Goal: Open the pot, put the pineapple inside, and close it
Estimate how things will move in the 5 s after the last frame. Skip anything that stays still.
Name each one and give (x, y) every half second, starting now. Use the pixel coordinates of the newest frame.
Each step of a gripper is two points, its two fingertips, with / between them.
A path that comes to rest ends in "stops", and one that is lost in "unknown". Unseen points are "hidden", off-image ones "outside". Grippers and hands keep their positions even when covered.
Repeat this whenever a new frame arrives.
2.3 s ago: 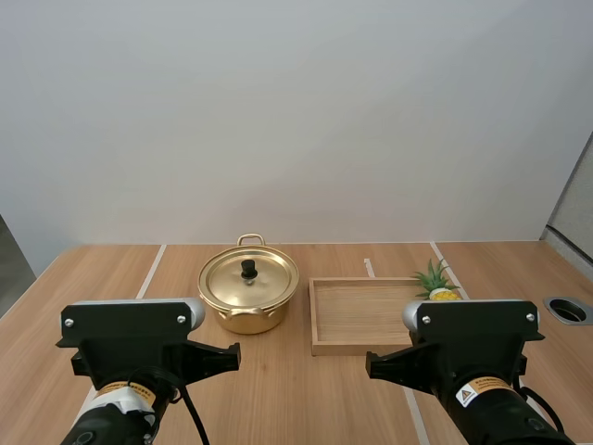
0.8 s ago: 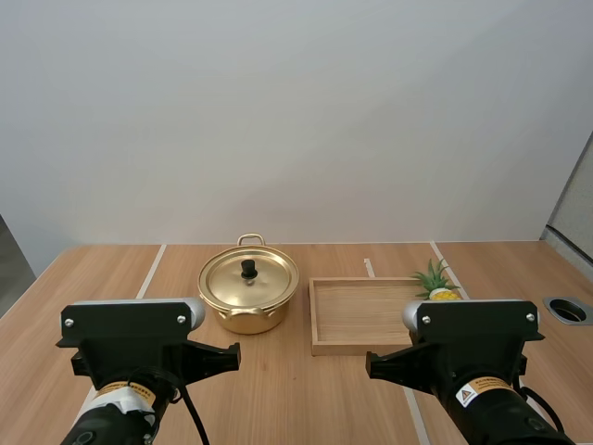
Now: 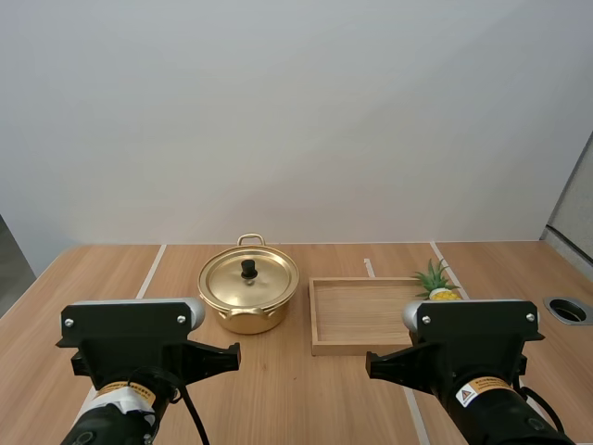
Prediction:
left gripper: (164, 312)/(170, 312) (164, 312)/(170, 312) (164, 312)/(170, 312) (164, 312)/(170, 312) (157, 276)/(164, 276) (135, 187)/(144, 187) (103, 110)/(115, 111) (97, 30)/(109, 31) (141, 36)/(152, 39) (176, 64)/(180, 78) (205, 92)/(203, 120)
right gripper: (432, 315)/(437, 315) (432, 315)/(437, 315) (432, 315)/(437, 315) (432, 315)/(437, 315) (437, 284)/(444, 284) (464, 204)/(473, 203) (489, 129)/(500, 128) (506, 60)/(518, 58) (507, 77)/(518, 75) (506, 101)/(516, 100) (506, 120)/(514, 121)

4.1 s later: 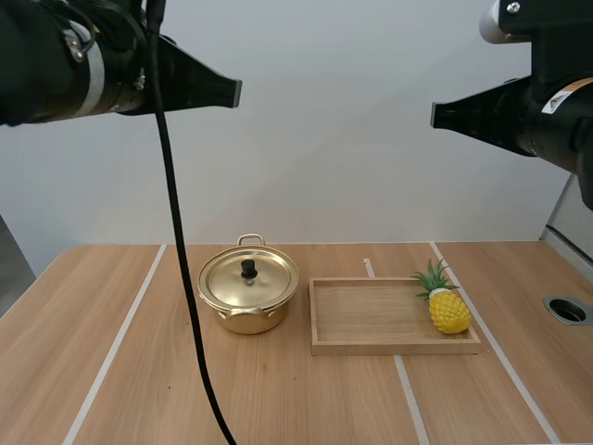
left gripper: (152, 42)/(162, 44) (182, 70)/(185, 87) (211, 98)/(208, 129) (241, 126)/(231, 171) (252, 168)/(241, 205) (258, 195)/(247, 228) (259, 218)/(249, 248) (259, 238)/(249, 268) (258, 247)/(248, 277) (258, 250)/(248, 277) (254, 258)/(249, 273)
right gripper: (507, 85)/(517, 83) (506, 105)/(515, 104) (506, 124)/(513, 125) (505, 144)/(511, 146) (501, 146)/(508, 150) (500, 148)/(506, 153) (498, 152)/(504, 157) (497, 155)/(503, 160) stops

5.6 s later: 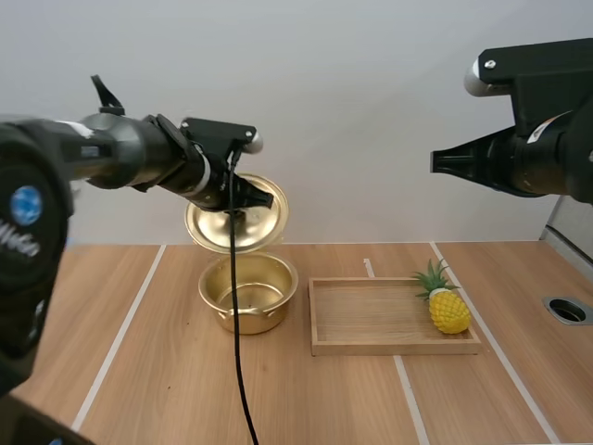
gold pot lid with black knob: (236, 212) (204, 108) (179, 31) (168, 4) stops
left gripper: (237, 206)/(234, 217) (203, 98)/(200, 111) (175, 22)/(172, 35) (163, 0)/(159, 10) stops
right gripper: (497, 157)/(503, 161) (489, 146)/(492, 170) (479, 136)/(480, 175) (468, 136)/(472, 179) (467, 153)/(473, 195) (466, 175)/(475, 217) (461, 196)/(474, 238) (453, 236)/(468, 275) (441, 264)/(456, 299) (430, 268)/(443, 300) (424, 277)/(434, 307)

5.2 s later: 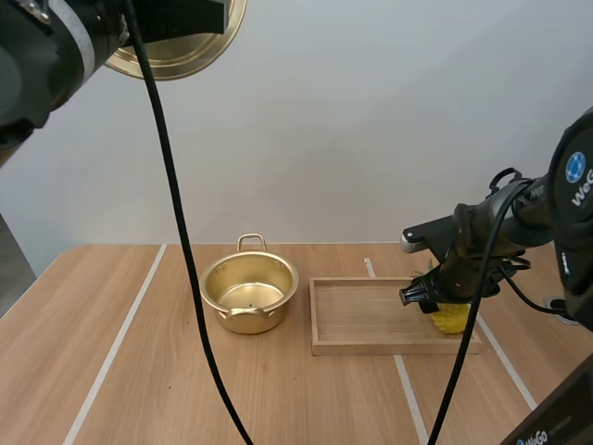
toy pineapple: (444, 301) (443, 302) (441, 302) (445, 251) (457, 199) (457, 164) (422, 146) (362, 147) (300, 183) (266, 222) (258, 252)
right gripper: (421, 282)/(429, 310) (420, 284)/(429, 312) (420, 284)/(428, 311) (426, 235)/(431, 266) (439, 186)/(439, 224) (442, 154)/(437, 198) (413, 137)/(409, 179) (360, 134)/(361, 173) (299, 172)/(308, 208) (263, 211)/(275, 244) (255, 241)/(268, 271)

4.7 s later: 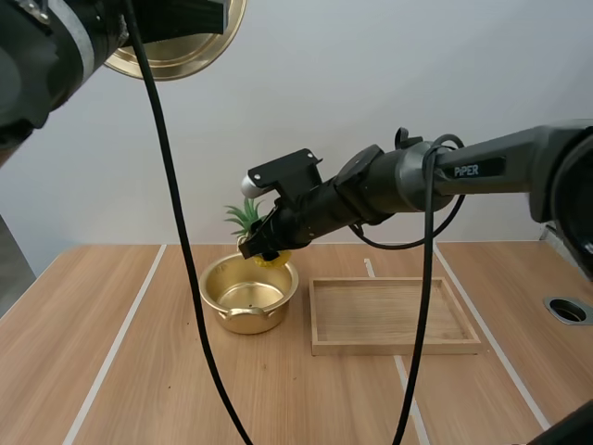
toy pineapple: (261, 235) (256, 262) (255, 272) (253, 281) (252, 285) (254, 289) stops
right gripper: (258, 225)/(271, 257) (253, 251)/(266, 280) (251, 262)/(264, 290) (250, 272)/(263, 299) (249, 276)/(262, 303) (246, 273)/(259, 300) (240, 245)/(255, 274) (251, 194)/(265, 224) (322, 133)/(329, 168) (405, 97)/(404, 136) (426, 99)/(429, 137)

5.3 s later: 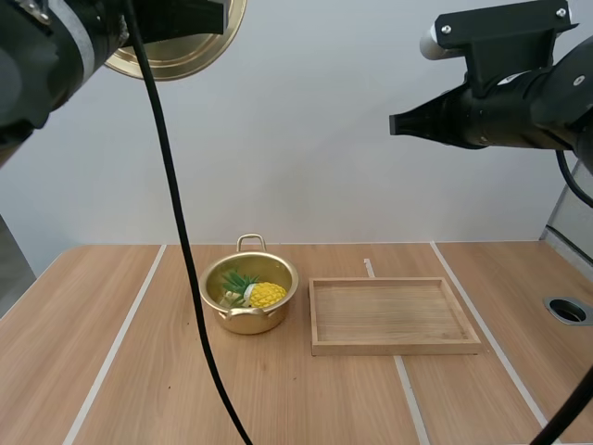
gold pot lid with black knob: (168, 2) (176, 13) (218, 116) (238, 194) (244, 245) (246, 261) (247, 273) (249, 277) stops
left gripper: (162, 0)/(158, 9) (172, 4)/(168, 20) (217, 106)/(213, 120) (239, 183)/(235, 196) (246, 234)/(242, 246) (248, 250)/(245, 261) (249, 262)/(246, 272) (252, 265)/(248, 276) (249, 217)/(244, 238) (243, 137)/(236, 173) (239, 89)/(231, 134)
right gripper: (439, 100)/(445, 138) (442, 115)/(450, 155) (441, 118)/(450, 157) (441, 119)/(449, 159) (441, 120)/(449, 159) (441, 120)/(449, 159) (439, 123)/(447, 163) (438, 125)/(446, 165) (440, 117)/(447, 157) (443, 102)/(448, 142) (446, 94)/(449, 133)

